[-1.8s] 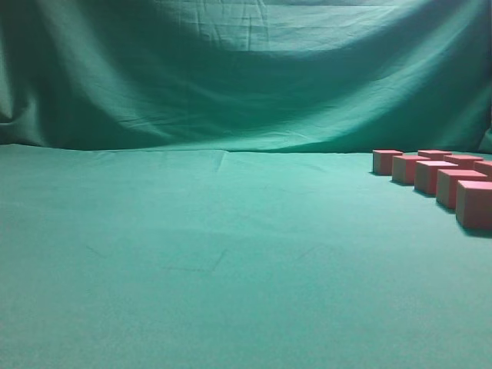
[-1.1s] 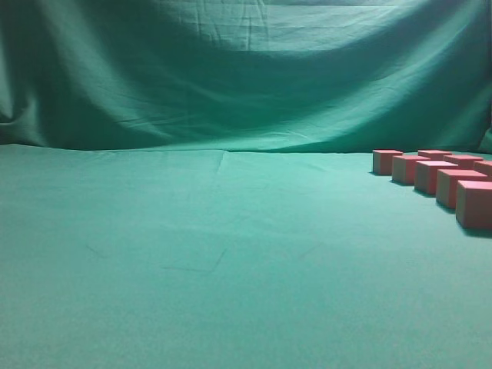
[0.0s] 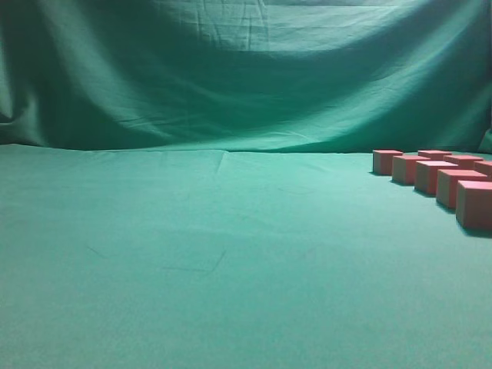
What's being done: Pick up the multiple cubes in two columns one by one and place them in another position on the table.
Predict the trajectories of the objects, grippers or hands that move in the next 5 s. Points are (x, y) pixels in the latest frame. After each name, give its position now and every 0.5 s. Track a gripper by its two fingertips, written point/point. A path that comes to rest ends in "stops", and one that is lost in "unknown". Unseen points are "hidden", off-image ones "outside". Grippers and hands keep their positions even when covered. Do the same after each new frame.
pink cube: (482, 205) (482, 205) (482, 205) (482, 205) (482, 205) (482, 205) (482, 205) (469, 177) (449, 135) (377, 100) (320, 130)
black two-finger gripper: outside outside outside outside (473, 136)/(490, 136) (441, 168)/(490, 168) (435, 188)/(490, 188) (429, 172)/(482, 167) (414, 141)/(468, 127) (353, 108)/(395, 94) (303, 138)/(334, 128)

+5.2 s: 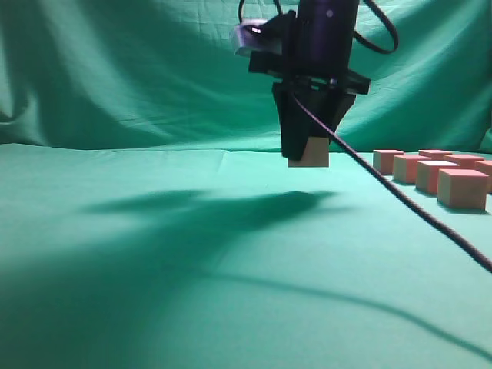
pink cube: (308, 151) (305, 160) (302, 170) (300, 178) stops
black two-finger gripper: (293, 158)/(321, 151) (287, 168)/(322, 162) (281, 178)/(322, 173) (277, 185)/(322, 182) outside outside outside outside outside outside (474, 93)/(476, 88)

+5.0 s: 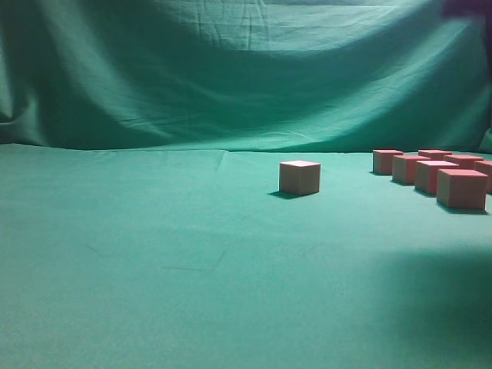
pink cube: hidden (295, 45) (244, 121) (253, 144) (254, 155) (255, 166) (256, 174) stops
black two-finger gripper: (490, 96)/(490, 92) (278, 58)/(304, 49) (232, 136)/(248, 129) (243, 160)/(258, 153) (244, 170)/(259, 164) (245, 181)/(260, 175) (245, 175)/(263, 170) (240, 134)/(269, 130) (235, 93)/(274, 91) (279, 45)/(335, 47) (367, 47)/(433, 51)

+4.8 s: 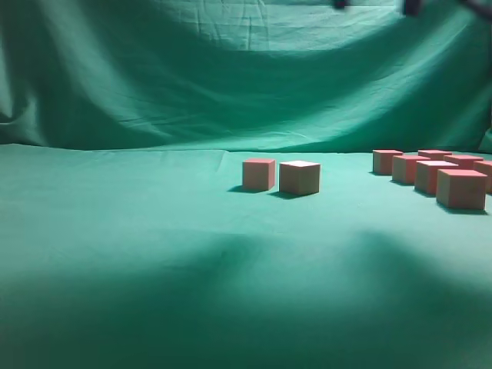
pink cube: (462, 189) (462, 189) (462, 189) (462, 189) (399, 121) (242, 96) (204, 131) (200, 161) (197, 165) (193, 160) (197, 158)
black two-finger gripper: (340, 8)/(411, 15) (426, 130)/(479, 129) (438, 185)/(490, 183) (441, 203)/(488, 201) (378, 135)/(421, 133) (223, 106)/(260, 109) (188, 143)/(221, 143) (186, 174)/(218, 171) (182, 178)/(214, 176) (179, 173)/(211, 171) (182, 171)/(215, 169)

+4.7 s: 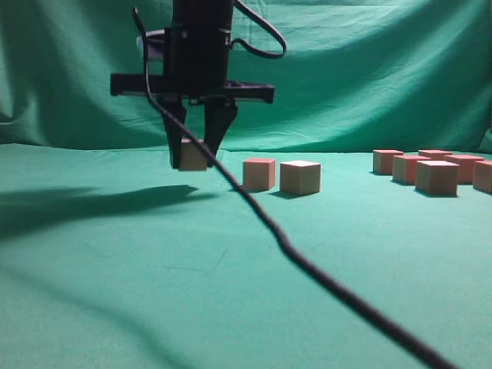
pink cube: (191, 155) (202, 161) (213, 168) (215, 172) stops
black two-finger gripper: (176, 168)/(209, 165) (187, 174)/(220, 172) (198, 181)/(231, 179) (200, 185)/(233, 183) (197, 188)/(233, 185) (187, 189)/(237, 185) (173, 166)/(227, 163) (168, 77)/(222, 78) (280, 28)/(329, 29) (454, 53)/(490, 53) (477, 138)/(490, 138)

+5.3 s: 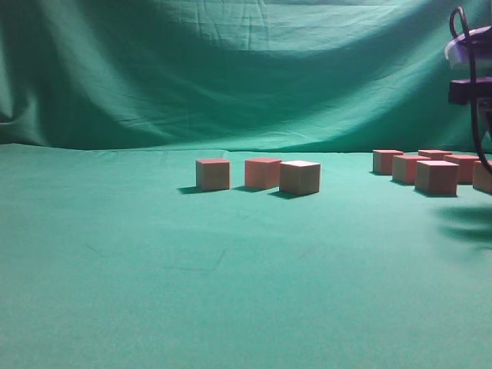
pink cube: hidden hidden (349, 83) (204, 117) (172, 160) (177, 165) (178, 179) stops
black two-finger gripper: (490, 192)/(490, 192) (448, 137)/(478, 135) (327, 87)/(374, 85) (182, 121)/(225, 121) (152, 165)/(192, 166) (157, 170)/(197, 171) (158, 184)/(197, 183) (168, 117)/(214, 117) (180, 33)/(233, 35) (295, 31)/(362, 27) (424, 92)/(490, 86)

